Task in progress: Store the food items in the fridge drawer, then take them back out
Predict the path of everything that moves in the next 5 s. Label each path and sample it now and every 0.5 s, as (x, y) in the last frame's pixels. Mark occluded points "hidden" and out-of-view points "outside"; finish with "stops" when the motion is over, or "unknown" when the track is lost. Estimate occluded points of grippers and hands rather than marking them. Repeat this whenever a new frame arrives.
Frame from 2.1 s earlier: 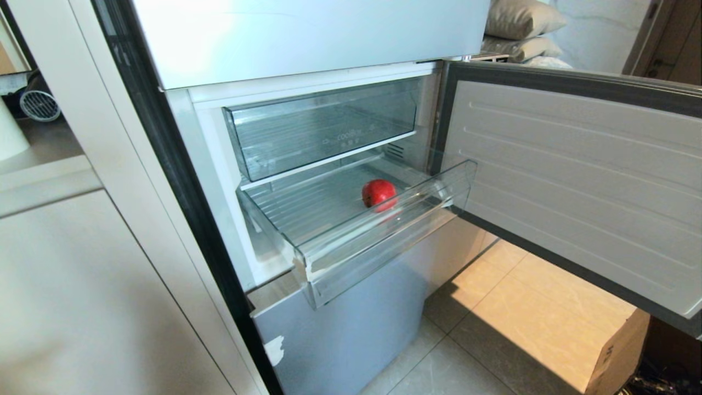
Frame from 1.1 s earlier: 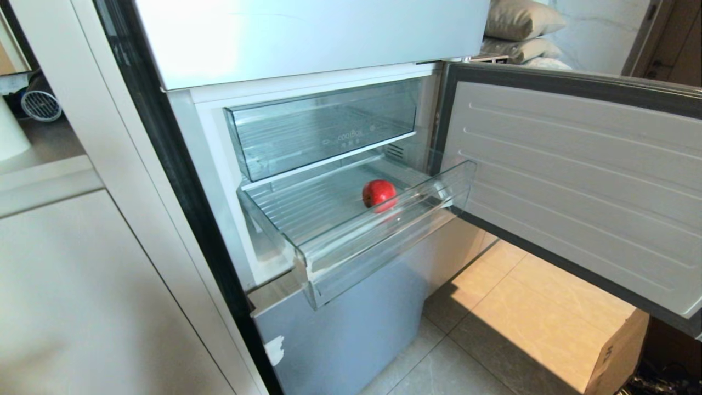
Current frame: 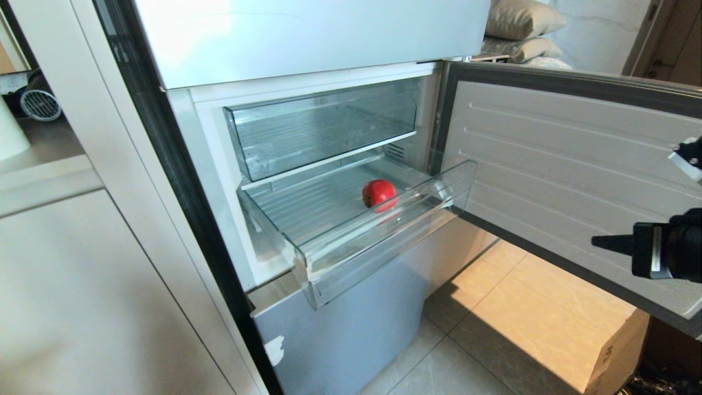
red apple: (380, 195) (388, 196) (431, 201) (498, 208) (507, 210) (513, 212) stops
clear plastic fridge drawer: (351, 218) (360, 218) (409, 221) (484, 225) (492, 227) (498, 228) (499, 229) (500, 230) stops
robot's right gripper: (612, 239) (608, 245) (628, 240) (653, 222) (614, 188) (576, 185) (566, 187) (588, 202) (611, 196) (586, 194) (559, 191)

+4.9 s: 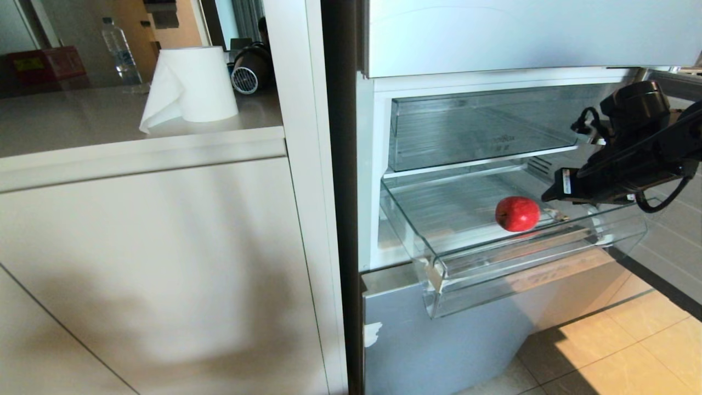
red apple: (518, 214) (518, 214) (517, 214) (513, 214) (522, 203) (563, 189) (646, 201) hidden (683, 394) stops
robot's right gripper: (565, 193) (542, 194) (525, 202) (514, 204) (519, 191) (565, 176) (686, 170) outside stops

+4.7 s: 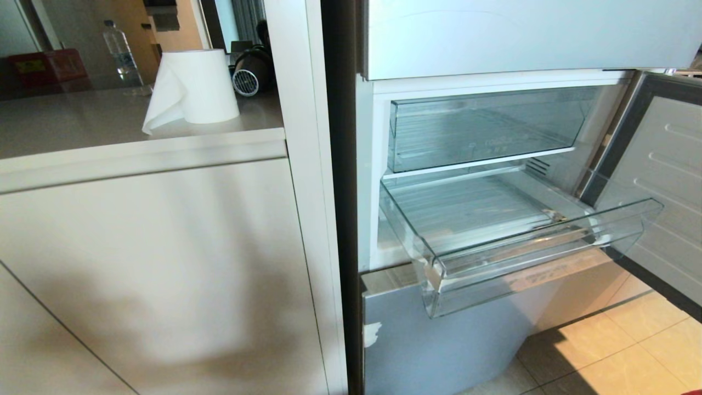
clear plastic fridge drawer: (505, 233) (496, 231) (474, 230) (366, 223) (312, 226) stops

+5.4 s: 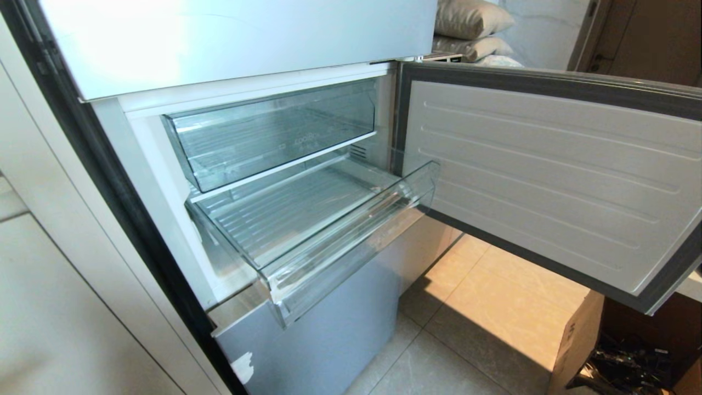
clear plastic fridge drawer: (313, 226) (313, 226) (313, 226) (313, 226) (313, 226) (313, 226) (313, 226) (313, 226) (313, 226) (313, 226) (347, 224)

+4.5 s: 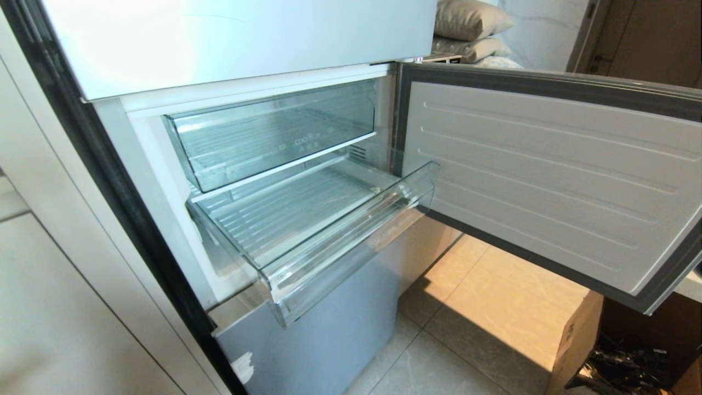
clear plastic fridge drawer: (313, 226) (350, 224) (405, 224) (461, 228) (483, 231) (499, 230) (490, 219) (480, 207) (474, 201) (472, 199) (467, 194)
robot's right gripper: outside outside outside outside outside (625, 341) (553, 281) (496, 220) (485, 207) (483, 217) (467, 201)

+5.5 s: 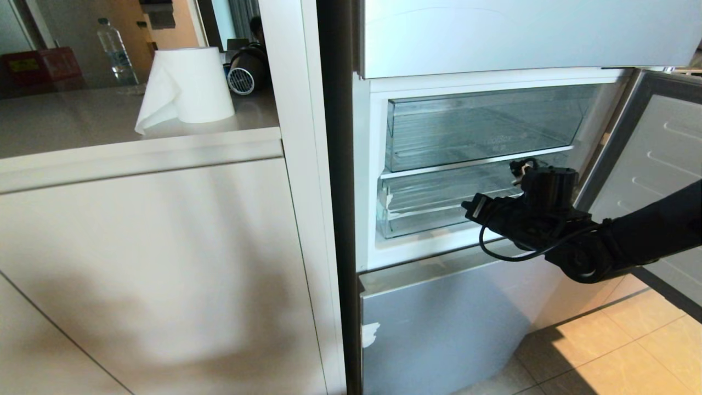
clear plastic fridge drawer: (467, 194) (467, 194) (467, 194) (467, 194) (467, 194) (467, 194) (467, 194) (467, 194) (453, 193) (385, 190) (314, 191)
robot's right gripper: (469, 204) (502, 228) (666, 350) outside outside stops

